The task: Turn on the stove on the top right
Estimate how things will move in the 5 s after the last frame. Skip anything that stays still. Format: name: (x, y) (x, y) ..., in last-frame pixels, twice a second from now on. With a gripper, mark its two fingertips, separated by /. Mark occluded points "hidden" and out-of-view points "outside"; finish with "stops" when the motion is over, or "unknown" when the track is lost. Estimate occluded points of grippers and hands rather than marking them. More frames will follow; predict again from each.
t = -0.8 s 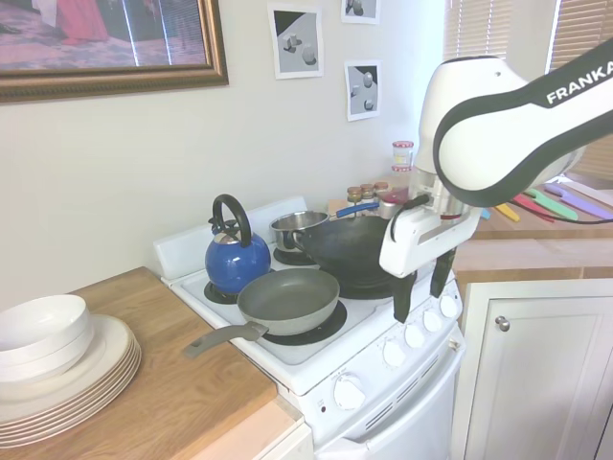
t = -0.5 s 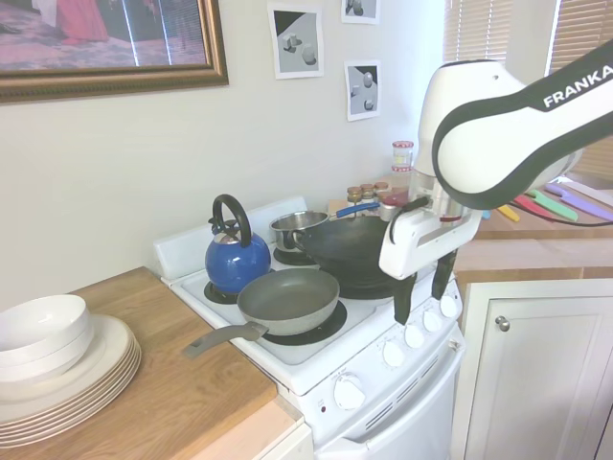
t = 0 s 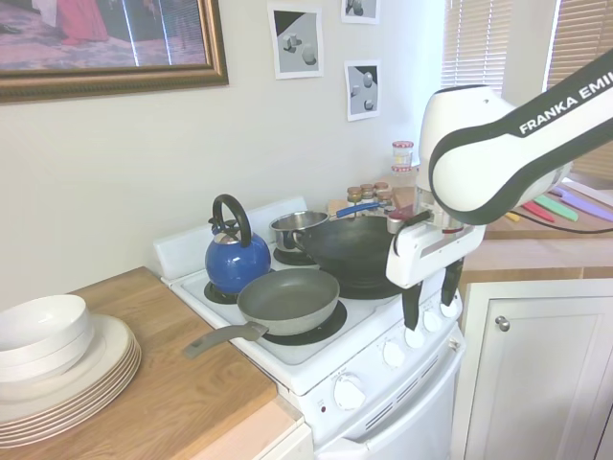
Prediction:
gripper: (447, 302)/(418, 321) (466, 305)/(438, 323) (465, 309)/(439, 326) (462, 312)/(445, 323) (458, 311)/(452, 315) (462, 311)/(456, 315) (456, 317)/(455, 317) (448, 316)/(448, 316) (444, 313)/(444, 313) stops

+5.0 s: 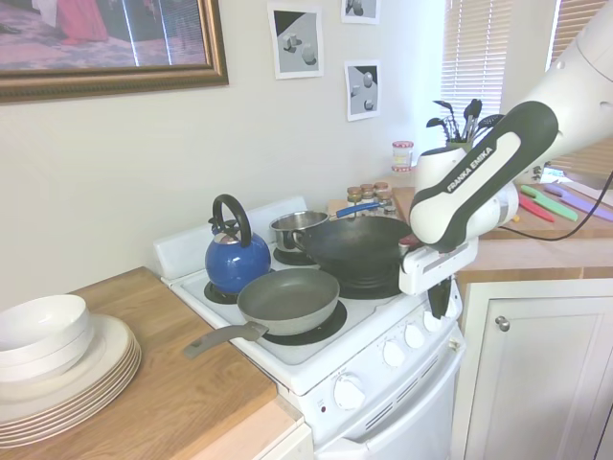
gripper: (439, 314)/(439, 314) (444, 313)/(444, 313) (443, 313)/(443, 313) (438, 312)/(438, 312) (431, 318)/(431, 318) (433, 330)/(433, 330) (435, 335)/(435, 335) (435, 339)/(435, 339) (436, 344)/(436, 344) (444, 354)/(444, 354) (446, 348)/(446, 348)

